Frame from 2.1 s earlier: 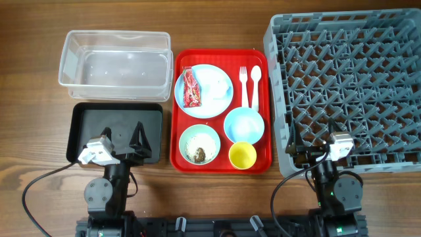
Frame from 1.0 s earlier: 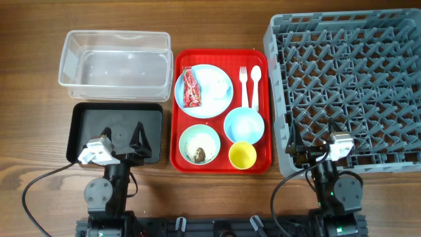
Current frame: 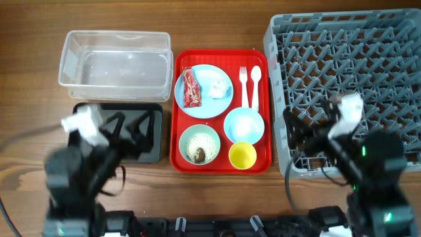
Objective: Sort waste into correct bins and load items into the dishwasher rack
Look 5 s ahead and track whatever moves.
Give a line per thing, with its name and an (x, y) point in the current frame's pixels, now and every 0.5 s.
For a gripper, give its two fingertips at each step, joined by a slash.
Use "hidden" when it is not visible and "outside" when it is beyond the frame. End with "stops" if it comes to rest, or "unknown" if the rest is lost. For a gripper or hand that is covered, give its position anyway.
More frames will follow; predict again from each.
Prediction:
yellow cup: (243, 155) (243, 155) (242, 157) (240, 159) (238, 138) (238, 106) (237, 101) (258, 106) (295, 111) (302, 123) (301, 136)
robot's left gripper: (124, 112)/(152, 110) (152, 102)/(178, 92) (218, 145)/(237, 149) (234, 153)/(234, 154) (228, 148)/(228, 148) (217, 100)/(217, 100) (222, 105)/(222, 105) (220, 106)/(223, 104) (206, 95)/(212, 90) (203, 99)/(212, 92) (198, 112)/(218, 106)
robot's right gripper: (285, 110)/(321, 101) (276, 97)/(309, 94) (289, 91)/(321, 100) (289, 93)/(321, 103) (285, 93)/(316, 101) (253, 102)/(271, 78) (240, 115)/(241, 90) (244, 113)/(244, 92) (292, 110)/(311, 109) (305, 126)/(326, 133) (302, 85)/(334, 95)

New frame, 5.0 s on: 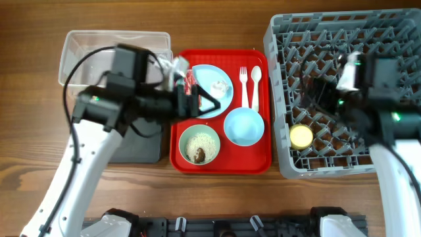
green bowl: (199, 144) (199, 144) (199, 144) (198, 143) (191, 145) (154, 127) (143, 126) (147, 124) (147, 124) (161, 130) (185, 143)
brown food scrap: (200, 155) (200, 155) (200, 155) (198, 154) (193, 157) (153, 137) (134, 140) (130, 148) stops
white rice: (201, 146) (201, 146) (201, 146) (199, 145) (192, 147) (151, 134) (133, 141) (137, 144) (139, 143) (139, 138) (139, 138)
robot's left gripper: (198, 112)/(218, 106) (202, 149)/(221, 152) (214, 144)/(222, 145) (216, 144)/(220, 145) (210, 147)/(210, 147) (155, 114)/(155, 114) (144, 119)/(144, 119) (142, 111)/(142, 111) (139, 111)/(139, 111) (164, 122)/(164, 122) (205, 141)/(206, 141)
robot's right gripper: (302, 85)/(334, 95) (297, 84)/(329, 91) (298, 85)/(332, 92) (298, 85)/(332, 92) (298, 85)/(332, 92) (299, 84)/(332, 91) (299, 83)/(332, 91) (299, 82)/(333, 90) (299, 81)/(333, 89) stops

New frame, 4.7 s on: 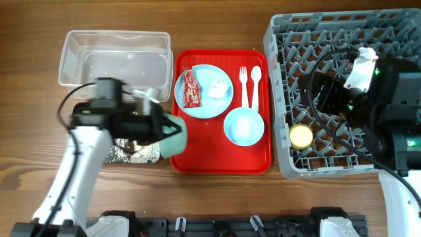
green bowl: (170, 136) (195, 148) (195, 145) stops
crumpled white napkin: (218, 89) (218, 89) hidden hidden hidden hidden (139, 57) stops
robot's left gripper: (182, 131)/(182, 131) (206, 145)/(214, 145) (208, 101)/(236, 102) (208, 82)/(229, 82) (218, 91)/(220, 91) (157, 56)/(164, 54) (164, 67)/(184, 64) (187, 94)/(206, 92) (197, 94)/(197, 94) (161, 55)/(161, 55) (131, 72)/(158, 61)
robot's right gripper: (300, 79)/(333, 86) (300, 79)/(333, 86) (300, 79)/(333, 86) (298, 81)/(331, 89) (296, 82)/(329, 91) (297, 82)/(329, 91) (296, 85)/(328, 95) (296, 85)/(328, 95) (296, 85)/(328, 95) (296, 85)/(328, 96) (296, 89)/(328, 99)

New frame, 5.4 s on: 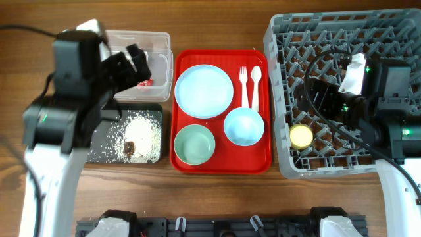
light blue bowl: (244, 126) (244, 126) (244, 126) (244, 126) (244, 126) (244, 126) (244, 126) (244, 126) (244, 126) (242, 124) (237, 115)
robot's left gripper: (105, 69)/(143, 55) (96, 73)/(135, 59) (73, 105)/(112, 91) (102, 127)/(134, 122) (107, 129)/(136, 122) stops
robot's right gripper: (296, 90)/(329, 99) (295, 90)/(328, 99) (292, 89)/(324, 99) (289, 90)/(320, 100) (289, 90)/(320, 101) (289, 90)/(320, 101) (280, 78)/(301, 82) (225, 116)/(247, 108) (243, 116)/(260, 109) (252, 115)/(255, 114) (254, 117)/(254, 117)

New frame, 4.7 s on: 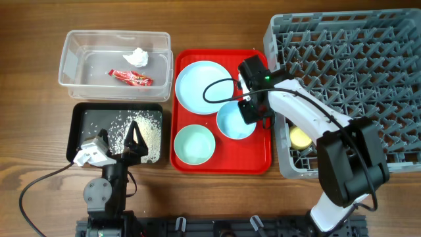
light blue bowl: (237, 120) (237, 111) (324, 71) (338, 74) (342, 76) (337, 76) (336, 72) (337, 72) (340, 74) (345, 72) (359, 74)
robot's right gripper: (253, 116)/(253, 115) (256, 103)/(256, 103) (354, 82)/(354, 82) (367, 81)/(368, 82) (354, 82)/(354, 82) (348, 82)/(348, 82) (349, 75)/(349, 75) (352, 80)/(352, 80) (353, 79)/(353, 79) (355, 76)/(355, 76) (377, 79)/(377, 79)

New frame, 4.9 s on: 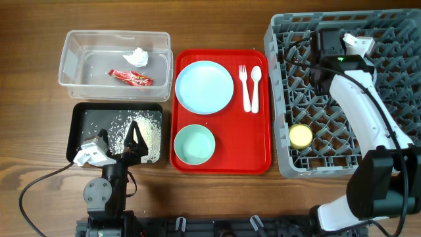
green bowl: (195, 144) (195, 144) (195, 144) (195, 144) (195, 144) (198, 141) (213, 128) (274, 106) (366, 80) hidden hidden
light blue bowl: (358, 74) (363, 74) (346, 77) (327, 88) (324, 90) stops
robot's right gripper: (372, 79)/(372, 79) (375, 80)/(375, 80) (350, 79)/(360, 78) (271, 77)/(289, 73) (203, 130)/(219, 120) (213, 135)/(220, 131) (225, 132)/(225, 132) (346, 68)/(346, 68) (416, 79)/(416, 79) outside outside

